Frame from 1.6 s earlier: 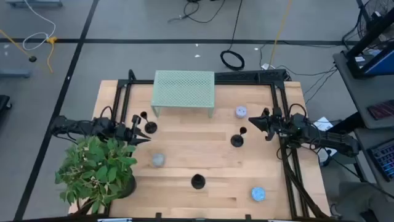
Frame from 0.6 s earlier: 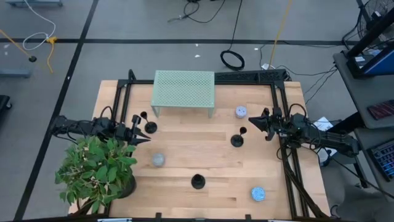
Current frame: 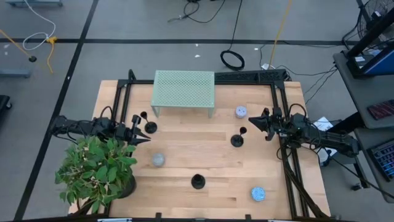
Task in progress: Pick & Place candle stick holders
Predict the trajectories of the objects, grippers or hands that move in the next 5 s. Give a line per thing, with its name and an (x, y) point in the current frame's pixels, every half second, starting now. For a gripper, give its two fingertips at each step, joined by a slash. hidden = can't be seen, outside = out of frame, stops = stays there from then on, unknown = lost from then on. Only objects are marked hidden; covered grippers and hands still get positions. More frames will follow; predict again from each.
robot's right gripper: (247, 121)/(247, 121) (247, 121)/(247, 121) (247, 121)/(247, 121) (247, 121)/(247, 121) (247, 121)/(247, 121) (247, 121)/(247, 121) (247, 121)/(247, 121) (249, 118)/(249, 118) (249, 118)/(249, 117) (246, 128)/(246, 122) (241, 137)/(239, 127)

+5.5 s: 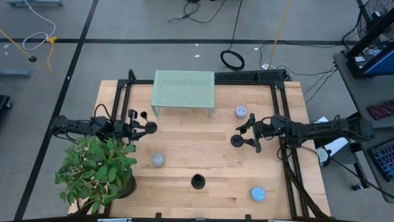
black candlestick holder: (239, 137) (239, 137) (238, 131) (233, 108) (216, 78) (203, 68) (205, 68) stops
robot's right gripper: (238, 142)/(237, 132) (237, 137)/(237, 134) (235, 128)/(236, 128) (231, 102)/(231, 102) (212, 72)/(213, 72) (200, 64)/(200, 64) (202, 66)/(202, 66) (203, 67)/(204, 66) (202, 68)/(206, 64) (201, 71)/(207, 65) (201, 73)/(207, 66)

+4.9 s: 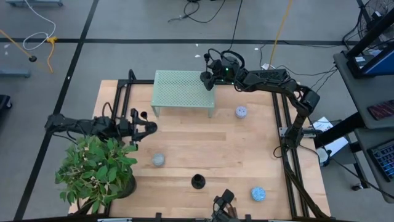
black candlestick holder: (149, 123) (149, 123) (149, 123) (149, 123) (149, 123) (149, 123) (149, 123) (149, 123) (149, 123) (158, 125) (175, 110)
robot's left gripper: (154, 124)/(154, 132) (156, 118)/(157, 126) (148, 108)/(150, 115) (143, 111)/(145, 117) (141, 115)/(146, 122) (143, 118)/(150, 123) (144, 118)/(152, 122) (147, 120)/(151, 121) (151, 123)/(152, 123) (164, 122)/(164, 123) (180, 108)/(180, 109)
robot's right gripper: (201, 73)/(207, 66) (206, 74)/(211, 67) (211, 80)/(216, 73) (208, 88)/(212, 80) stops

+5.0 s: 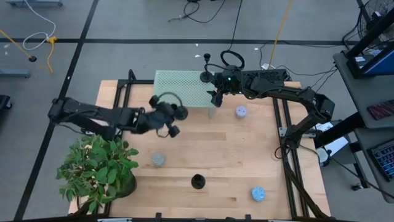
black candlestick holder: (175, 110) (181, 84) (181, 75) (180, 71) stops
robot's left gripper: (180, 108)/(180, 109) (181, 81)/(182, 81) (181, 70)/(182, 70) (181, 70)/(181, 70) (180, 69)/(181, 70) (179, 69)/(182, 72) (179, 70)/(181, 73) (178, 79)/(181, 83) (169, 89)/(170, 93) (164, 104)/(165, 109) (171, 120)/(171, 125)
robot's right gripper: (207, 91)/(211, 83) (206, 91)/(210, 82) (205, 89)/(209, 81) (206, 89)/(210, 81) (208, 95)/(211, 87) (205, 108)/(207, 98) (209, 144)/(205, 135) (212, 165)/(207, 155) (206, 178)/(199, 170) (198, 186)/(192, 179) (193, 179)/(192, 178)

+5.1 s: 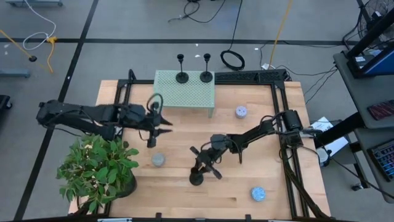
black candlestick holder: (196, 176) (190, 151) (188, 140) (189, 139) (190, 138) (188, 133) (179, 116) (164, 89) (162, 82) (161, 76) (159, 71)
robot's left gripper: (173, 126)/(172, 131) (176, 140)/(175, 145) (183, 136)/(183, 141) (192, 136)/(192, 141) (192, 135)/(192, 136) (192, 132)/(192, 132) (181, 114)/(182, 115) (164, 82)/(164, 83) (160, 69)/(160, 70) (160, 68)/(161, 68) (158, 66)/(162, 68)
robot's right gripper: (191, 176)/(191, 175) (186, 150)/(186, 149) (184, 137)/(184, 135) (184, 137)/(184, 136) (184, 136)/(184, 135) (186, 133)/(187, 127) (197, 123)/(201, 114) (203, 125)/(208, 117) (203, 124)/(207, 116) (202, 125)/(206, 117) (201, 128)/(204, 120)

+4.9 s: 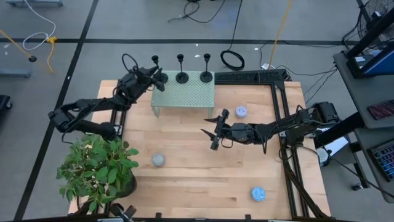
lavender candle: (241, 112) (241, 112) (241, 112) hidden (241, 112) (241, 112) (241, 112) (241, 111) (241, 109) (241, 103) (215, 94)
robot's left gripper: (159, 66)/(162, 68) (158, 68)/(164, 72) (154, 73)/(161, 79) (165, 91)/(169, 99) (168, 98)/(170, 106) (169, 98)/(171, 106) (171, 100)/(172, 109) stops
robot's right gripper: (201, 128)/(204, 120) (201, 129)/(205, 119) (209, 118)/(218, 107) (226, 111)/(236, 103) (233, 109)/(243, 104) (233, 113)/(242, 107) (234, 111)/(244, 106) (234, 112)/(243, 107) (236, 111)/(244, 107) (233, 102)/(241, 97) (209, 97)/(216, 88)

